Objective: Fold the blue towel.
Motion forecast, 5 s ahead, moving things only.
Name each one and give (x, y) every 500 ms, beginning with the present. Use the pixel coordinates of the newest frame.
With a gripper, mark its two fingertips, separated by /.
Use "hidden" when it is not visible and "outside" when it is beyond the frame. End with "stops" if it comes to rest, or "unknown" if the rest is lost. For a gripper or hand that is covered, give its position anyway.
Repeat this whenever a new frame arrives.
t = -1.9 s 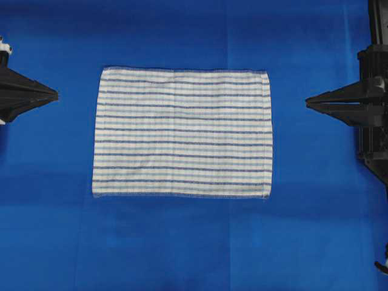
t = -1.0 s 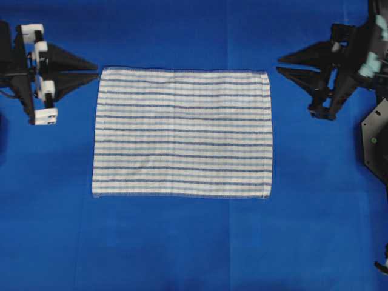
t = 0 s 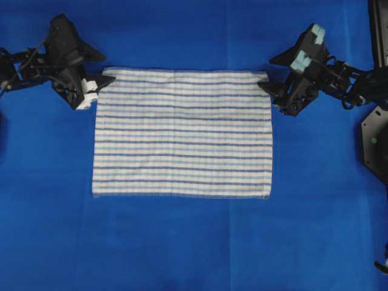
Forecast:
blue-striped white towel: (182, 133) (182, 130) (182, 130) (183, 129) (183, 140) (183, 150) (183, 161) stops
robot's left gripper: (104, 59)/(114, 81) (109, 71)/(111, 74) (113, 69)/(114, 73) (106, 69)/(107, 73) (109, 96)/(109, 100) (109, 139)/(109, 144) (107, 164)/(107, 168) (106, 167)/(106, 172) (107, 155)/(104, 189) (104, 124)/(103, 161) (111, 111)/(112, 147)
robot's right gripper: (259, 84)/(273, 64) (263, 76)/(264, 75) (262, 77)/(262, 76) (270, 80)/(271, 79) (269, 98)/(270, 96) (270, 138)/(270, 136) (261, 174)/(261, 172) (261, 181)/(262, 179) (262, 196)/(265, 167) (258, 170)/(263, 134) (256, 148)/(264, 115)

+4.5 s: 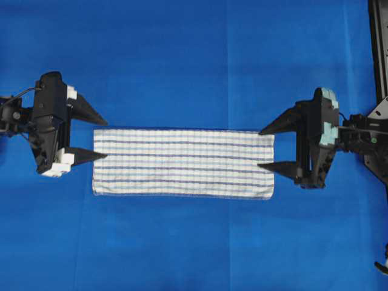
blue-striped white towel: (183, 162) (183, 160) (184, 157) (184, 155) (186, 146) (201, 137) (219, 126) (236, 127) (230, 128) (223, 129) (214, 131)
robot's left gripper: (104, 122)/(104, 159) (111, 111)/(112, 147) (112, 121)/(113, 145) (111, 134)/(111, 138) (111, 138)/(111, 142) (140, 163)/(140, 167) (201, 201)/(201, 205) (252, 206)/(252, 210) (242, 201)/(242, 205) (228, 203)/(228, 207) (209, 197)/(211, 219)
robot's right gripper: (258, 167)/(263, 131) (256, 148)/(264, 116) (257, 144)/(263, 123) (258, 132)/(259, 131) (264, 132)/(264, 131) (262, 107)/(263, 106) (246, 59)/(246, 58) (227, 36)/(228, 35) (223, 40)/(224, 39) (216, 45)/(216, 44) (202, 45)/(203, 44)

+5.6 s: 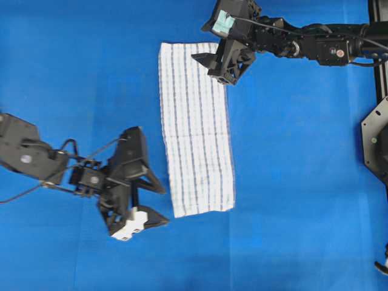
blue-striped white towel: (196, 129) (196, 129) (196, 129) (196, 129) (196, 129) (196, 129) (196, 128) (196, 127) (196, 130) (197, 137) (198, 158)
robot's left gripper: (162, 189)/(166, 224) (154, 153)/(160, 187) (157, 57)/(170, 90) (160, 30)/(174, 62) (164, 33)/(179, 62) (169, 44)/(175, 56) (173, 50)/(174, 54) (179, 42)/(180, 46) (183, 50)/(184, 54) (187, 68)/(188, 72) (185, 133)/(185, 138)
robot's right gripper: (190, 57)/(207, 25) (204, 55)/(222, 22) (211, 56)/(230, 22) (210, 58)/(228, 27) (207, 59)/(226, 30) (208, 61)/(220, 41) (210, 56)/(211, 54) (212, 52)/(213, 50) (217, 56)/(218, 54) (220, 69)/(221, 67) (225, 120)/(226, 117)

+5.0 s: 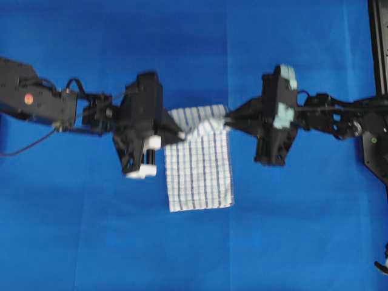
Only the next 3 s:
blue-striped white towel: (198, 158) (198, 165) (198, 166) (198, 167) (198, 168) stops
robot's left gripper: (185, 135)/(185, 140) (184, 185)/(184, 190) (183, 192)/(182, 197) (179, 187)/(175, 217) (164, 182)/(159, 214) (146, 162)/(138, 196) (100, 129)/(91, 165)
robot's right gripper: (225, 121)/(226, 119) (228, 167)/(228, 164) (225, 177)/(225, 174) (222, 190)/(224, 178) (227, 202)/(231, 163) (262, 181)/(262, 138) (296, 153)/(296, 108)

